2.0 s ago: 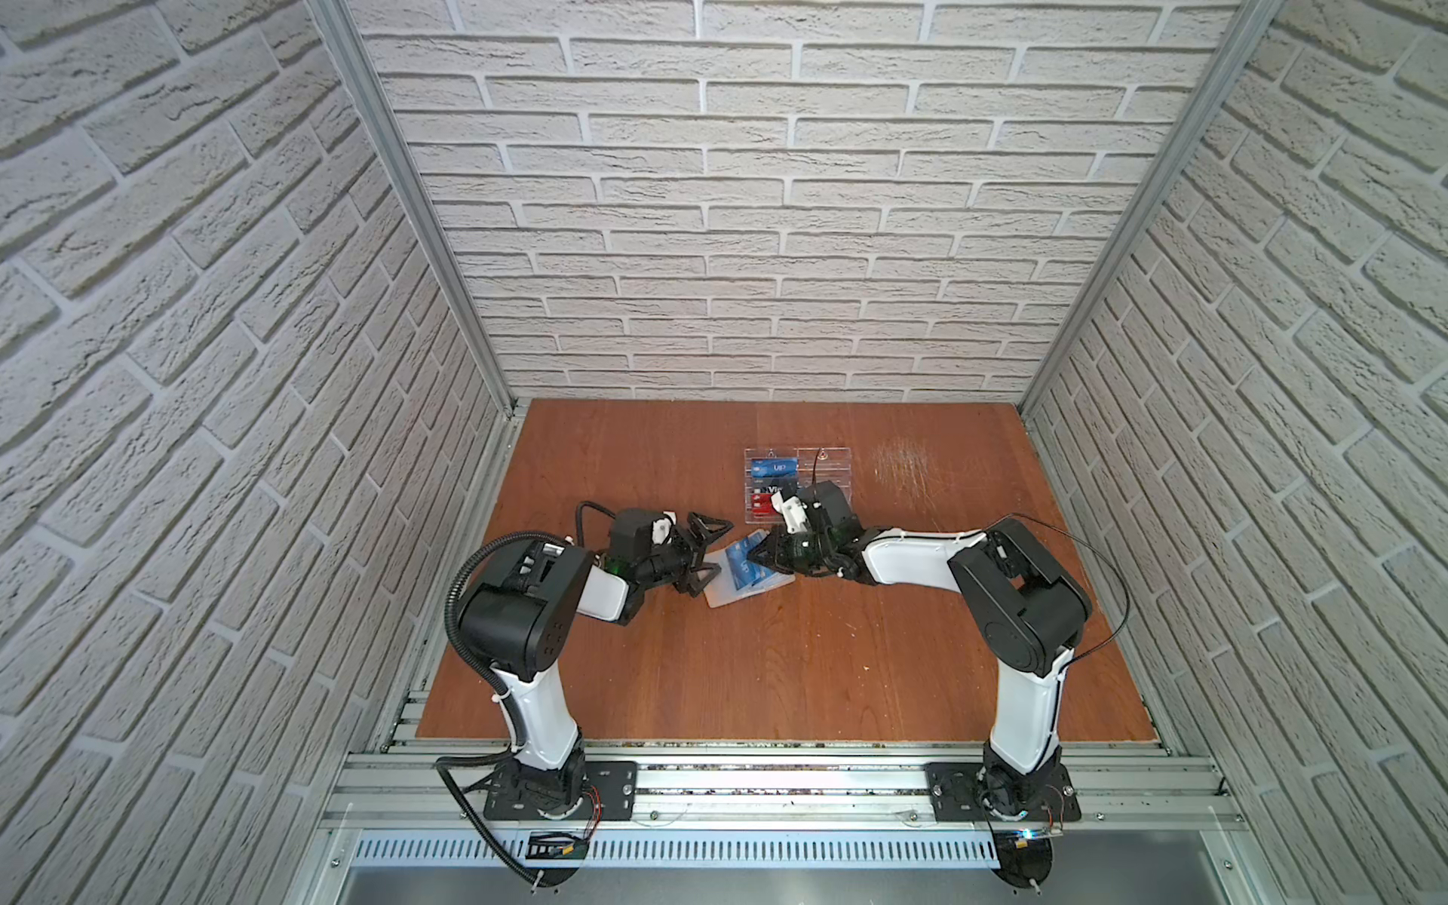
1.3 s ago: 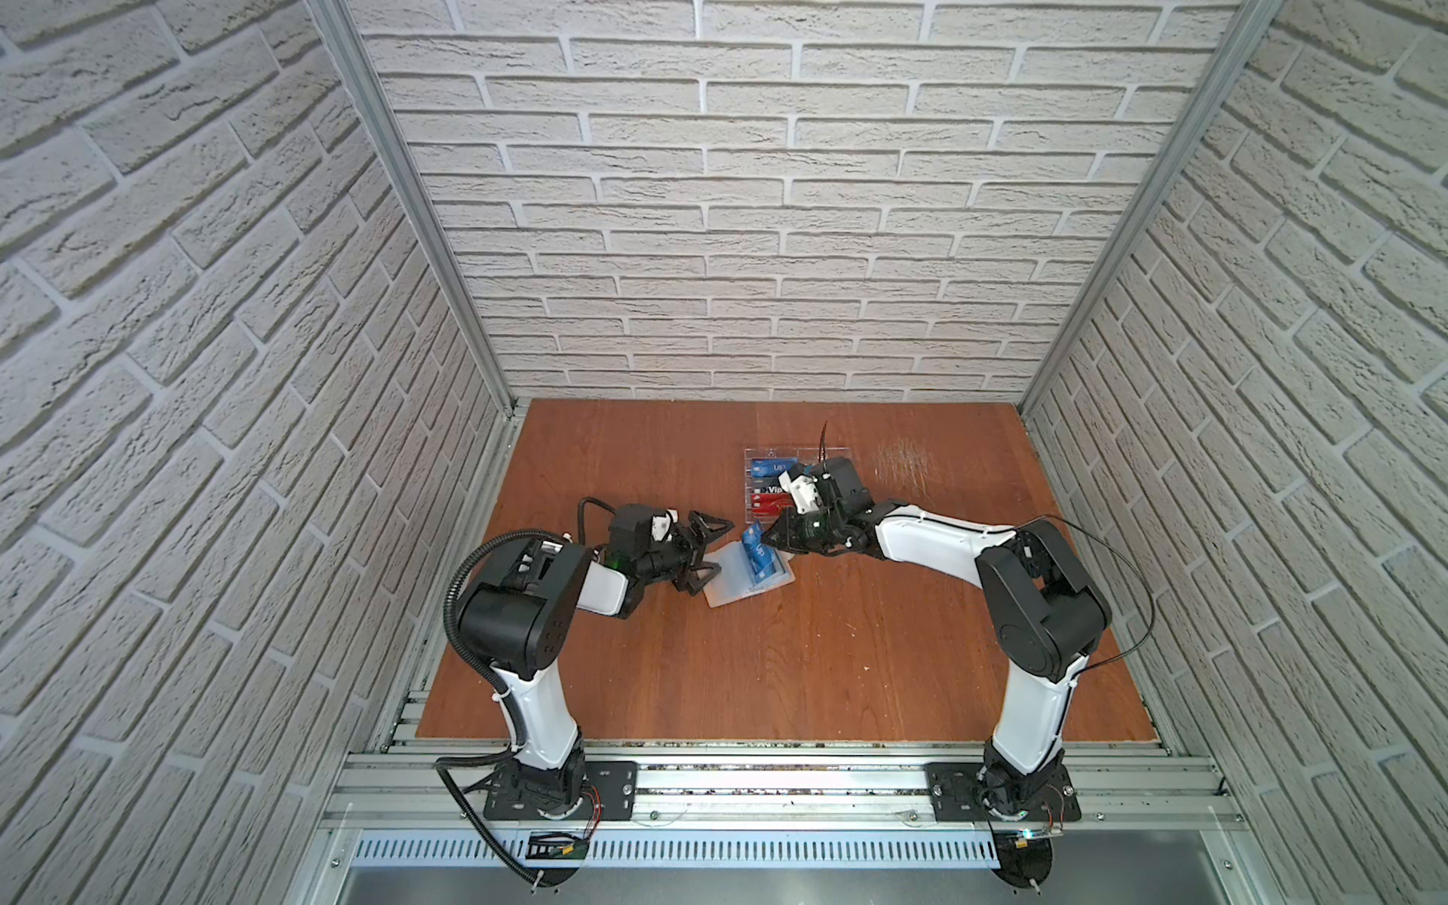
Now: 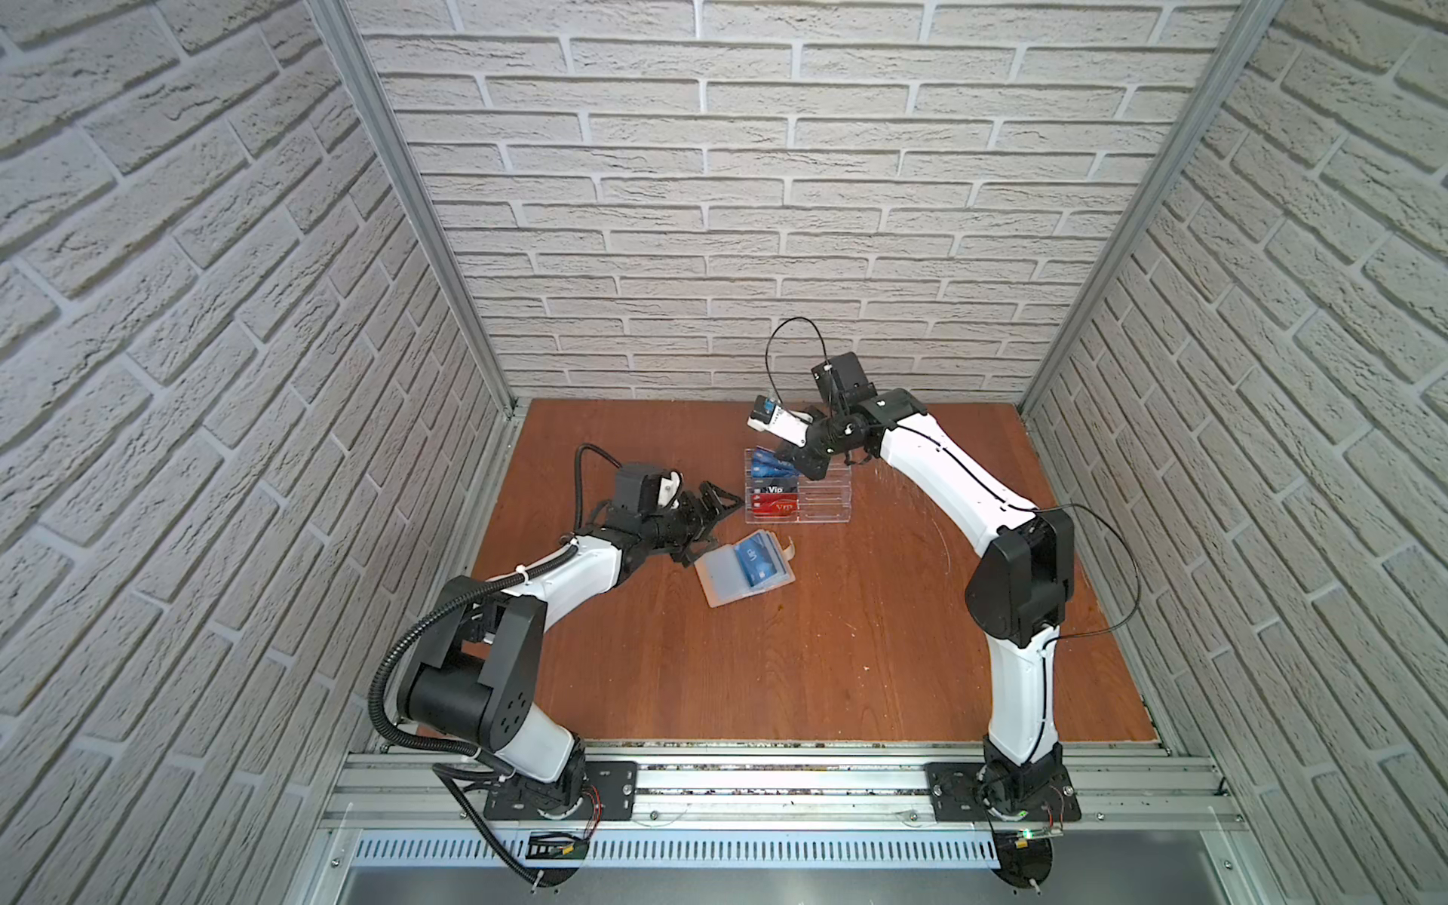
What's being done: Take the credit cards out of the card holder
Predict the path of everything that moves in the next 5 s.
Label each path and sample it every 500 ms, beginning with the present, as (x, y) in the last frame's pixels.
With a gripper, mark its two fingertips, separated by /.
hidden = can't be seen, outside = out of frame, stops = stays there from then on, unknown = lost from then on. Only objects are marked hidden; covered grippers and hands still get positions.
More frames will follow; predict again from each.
robot's left gripper: (718, 539)/(743, 503) (729, 541)/(752, 507) (737, 532)/(758, 498) (737, 534)/(758, 499) (737, 537)/(758, 502) (738, 537)/(758, 502) (738, 537)/(758, 502) (739, 536)/(758, 501) (733, 525)/(754, 491) (731, 514)/(755, 481) (740, 499)/(766, 469)
robot's right gripper: (780, 455)/(781, 453) (778, 451)/(778, 449) (777, 466)/(777, 464) (775, 457)/(775, 456) (774, 462)/(774, 460) (778, 460)/(778, 458) (779, 459)/(778, 455) (778, 458)/(778, 453) (782, 451)/(783, 440) (782, 457)/(791, 424) (812, 420)/(854, 395)

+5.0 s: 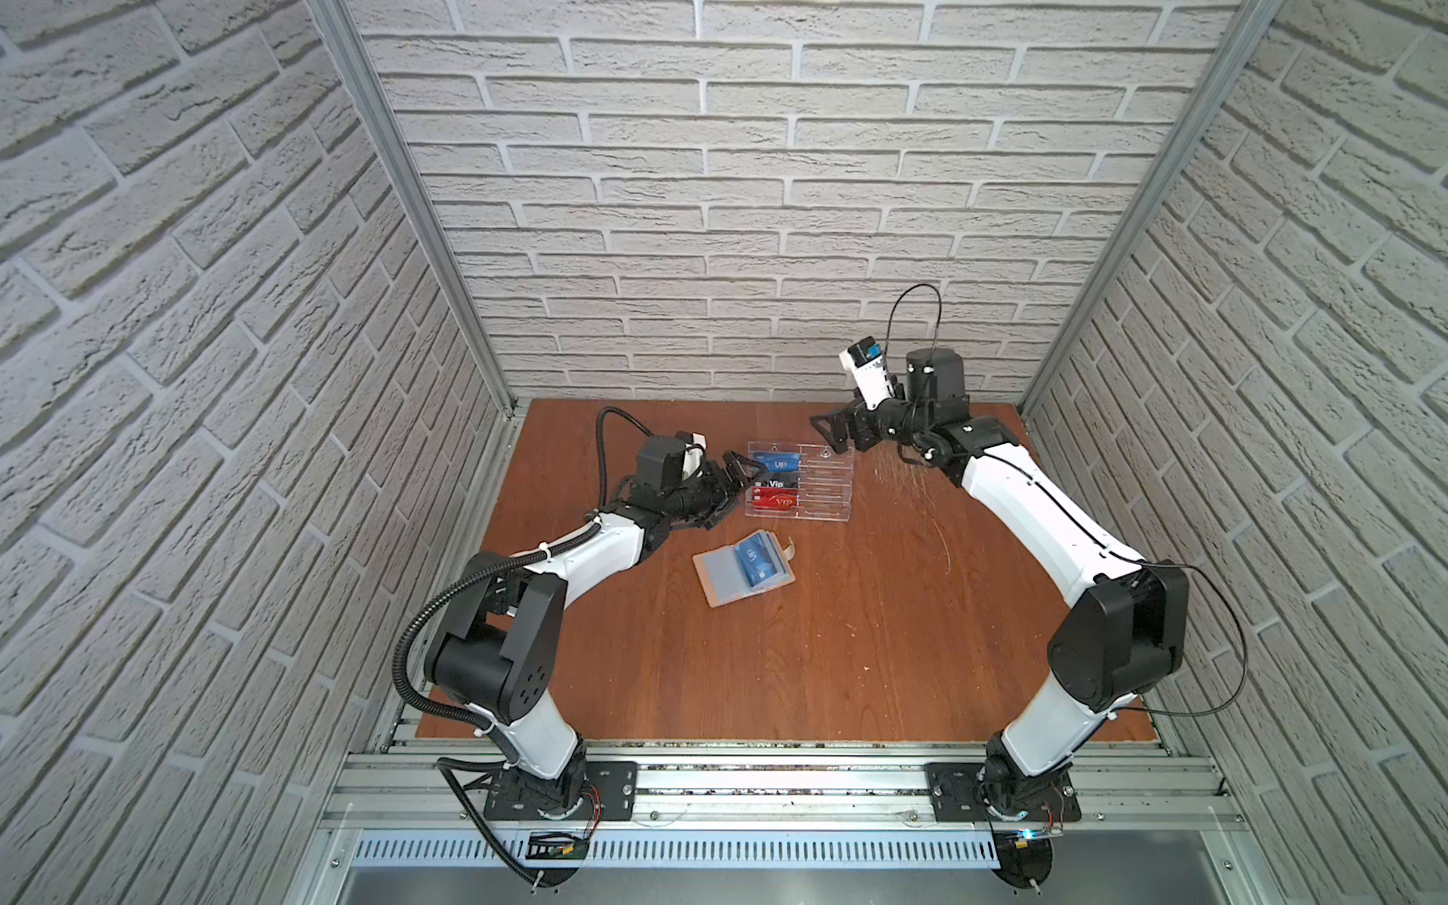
robot's left gripper: (740, 499)/(766, 469) (741, 554)/(769, 523) (738, 561)/(763, 528) (725, 569)/(749, 536) (722, 567)/(745, 532) (733, 557)/(754, 523) (735, 558)/(755, 523) (725, 566)/(750, 534) stops
robot's right gripper: (812, 420)/(854, 395) (802, 528)/(838, 525) (771, 557)/(806, 552) (768, 563)/(794, 563) (769, 568)/(785, 568) (767, 567)/(775, 568) stops

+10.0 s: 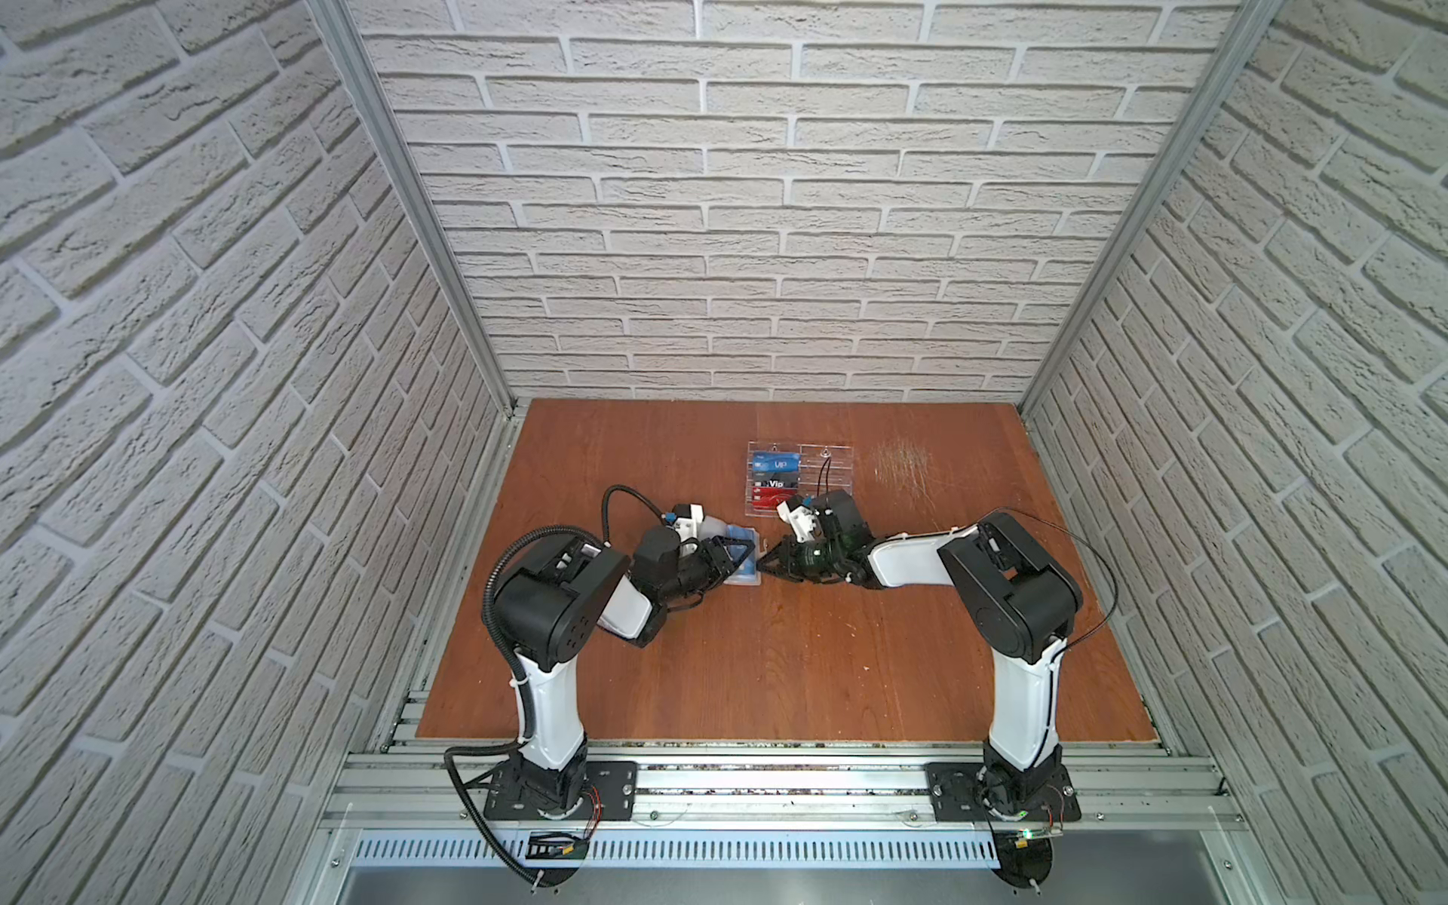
blue credit card: (738, 554) (740, 557) (740, 557) (739, 557) (736, 557) (726, 557) (715, 557) (708, 559) stops
robot's left gripper: (747, 556)/(756, 547) (748, 560)/(757, 552) (749, 562)/(757, 553) (745, 561)/(754, 551) (742, 558)/(751, 548) (733, 554)/(741, 544) (724, 557)/(730, 548) (716, 560)/(722, 552) (714, 564)/(717, 558) (714, 560)/(715, 558) (704, 561)/(705, 560)

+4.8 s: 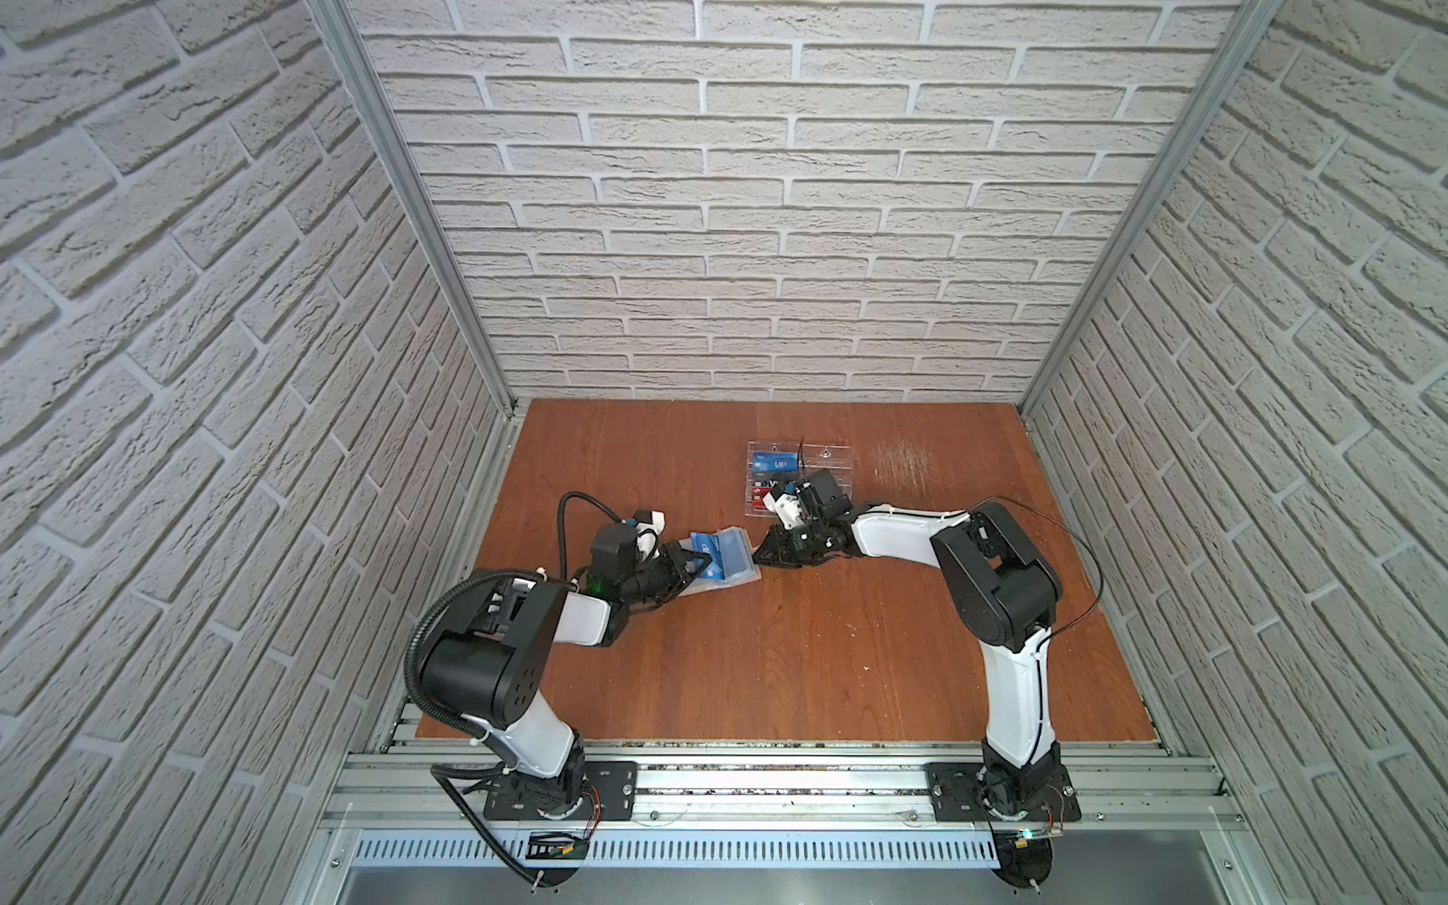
blue credit card: (701, 557) (695, 552) (704, 495) (743, 473) (770, 462) stops
robot's left gripper: (709, 560)/(710, 559) (700, 556)/(701, 556) (707, 500)/(709, 500) (738, 475)/(739, 476) (767, 451)/(767, 453) (775, 464)/(775, 465) (776, 464)/(776, 465) (778, 462)/(778, 463) (778, 454)/(778, 462) (780, 450)/(781, 460) (782, 442)/(783, 454)
robot's right gripper: (753, 561)/(758, 562) (759, 564)/(771, 566) (770, 548)/(805, 547) (829, 522)/(878, 524) (840, 519)/(890, 519) (843, 514)/(892, 514) stops

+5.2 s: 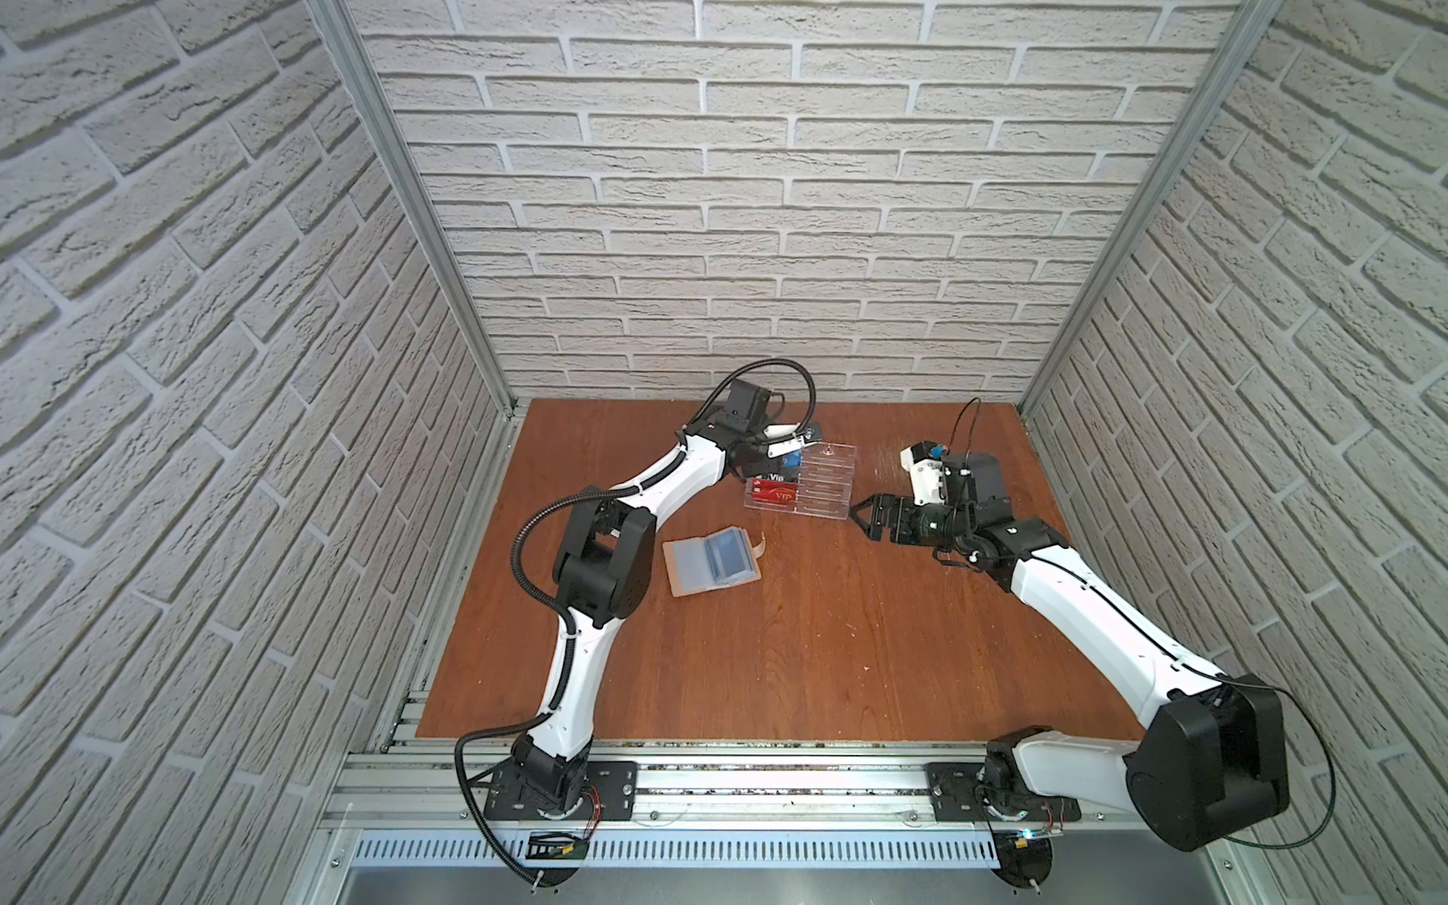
robot's left gripper: (777, 435)/(781, 454) (728, 365)/(766, 404) (698, 380)/(744, 385) (716, 425)/(759, 415) (743, 439)/(783, 423) (750, 445)/(791, 428) (756, 453)/(796, 435) (759, 451)/(799, 434) (759, 452)/(800, 436) (743, 469)/(793, 466) (695, 521)/(752, 523)
robot's right gripper: (852, 512)/(896, 517) (854, 510)/(897, 515) (845, 505)/(888, 513) (840, 504)/(881, 514) (840, 502)/(881, 512) (842, 506)/(883, 516) (845, 506)/(886, 517) (847, 506)/(888, 518) (849, 508)/(891, 520) (851, 498)/(889, 517) (809, 552)/(850, 554)

